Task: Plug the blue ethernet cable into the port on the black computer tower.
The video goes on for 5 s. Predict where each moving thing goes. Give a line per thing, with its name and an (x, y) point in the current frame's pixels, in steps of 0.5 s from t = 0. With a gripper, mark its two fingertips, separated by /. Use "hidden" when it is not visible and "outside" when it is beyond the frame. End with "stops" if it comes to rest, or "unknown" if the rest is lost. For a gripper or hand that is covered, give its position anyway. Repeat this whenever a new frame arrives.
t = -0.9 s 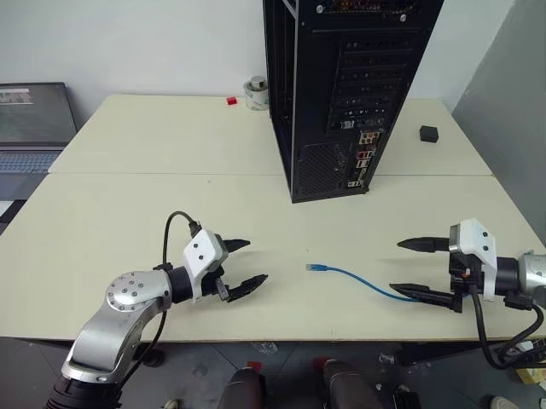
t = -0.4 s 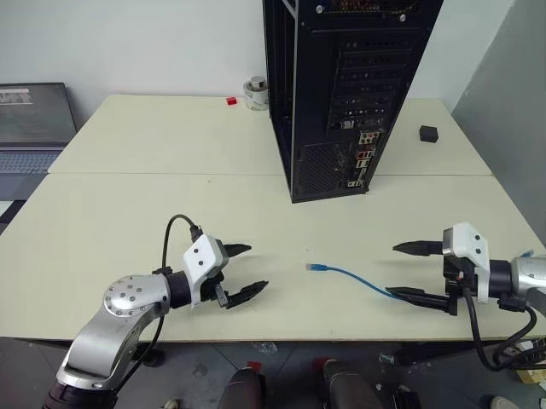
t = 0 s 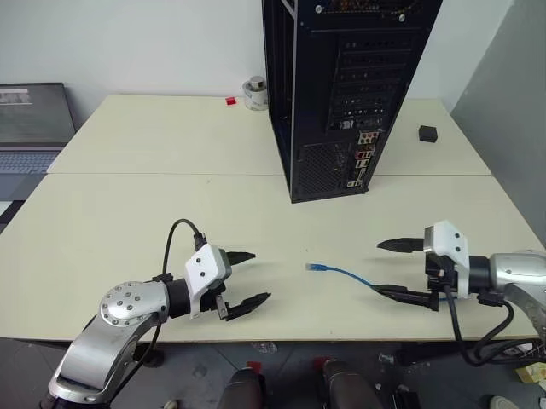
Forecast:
blue ethernet cable: (421, 299) (421, 299) (417, 298) (413, 298) (409, 300) (407, 301) (406, 302) (396, 294) (401, 282) (400, 283) (391, 287)
left gripper: (256, 256)/(271, 294) (265, 265)/(280, 306) (270, 258)/(283, 298) (275, 251)/(286, 291) (282, 254)/(290, 289) (288, 262)/(293, 285) (293, 271)/(296, 281) (295, 254)/(296, 262) (299, 236)/(295, 247) stops
right gripper: (376, 245)/(370, 287) (334, 251)/(327, 287) (329, 258)/(325, 281) (323, 266)/(322, 276) (318, 271)/(319, 276) (316, 270)/(317, 278) (314, 269)/(315, 281) (328, 236)/(326, 268) (308, 234)/(300, 262) (302, 236)/(297, 252) (300, 238)/(298, 247)

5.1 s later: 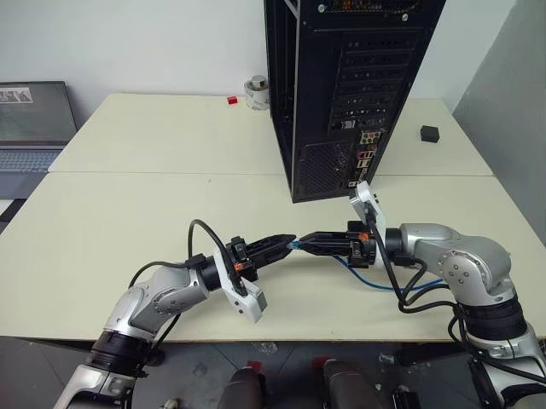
blue ethernet cable: (389, 288) (389, 289) (398, 289) (407, 278) (414, 269) (416, 265) stops
left gripper: (296, 236)/(293, 248) (293, 233)/(291, 247) (271, 210)/(287, 244) (278, 199)/(303, 227) (285, 191)/(317, 214) (293, 188)/(328, 210) (297, 189)/(333, 211) stops
right gripper: (299, 239)/(298, 246) (300, 239)/(299, 246) (316, 220)/(314, 225) (338, 189)/(337, 195) (354, 167)/(353, 173) (362, 157)/(362, 163) stops

